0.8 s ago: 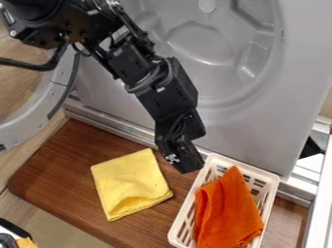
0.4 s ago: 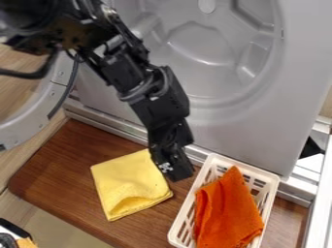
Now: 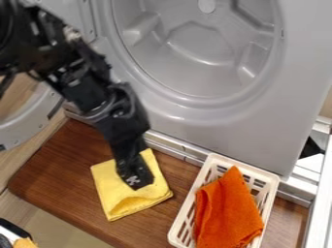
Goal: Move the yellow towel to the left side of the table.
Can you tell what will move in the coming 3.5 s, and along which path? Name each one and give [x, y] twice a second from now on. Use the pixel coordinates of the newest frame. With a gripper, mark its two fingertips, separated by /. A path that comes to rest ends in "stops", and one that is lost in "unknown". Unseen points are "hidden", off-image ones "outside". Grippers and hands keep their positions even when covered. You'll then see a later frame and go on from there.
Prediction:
yellow towel: [131, 184] [131, 184] [131, 184] [131, 184] [131, 184] [124, 182] [112, 178] [100, 175]
black robot gripper: [142, 187]/[145, 183] [139, 187]/[143, 183] [137, 187]/[140, 184] [144, 189]/[148, 186] [153, 192]/[156, 189] [142, 188]/[145, 185] [125, 181]/[128, 178] [108, 175]/[111, 171]

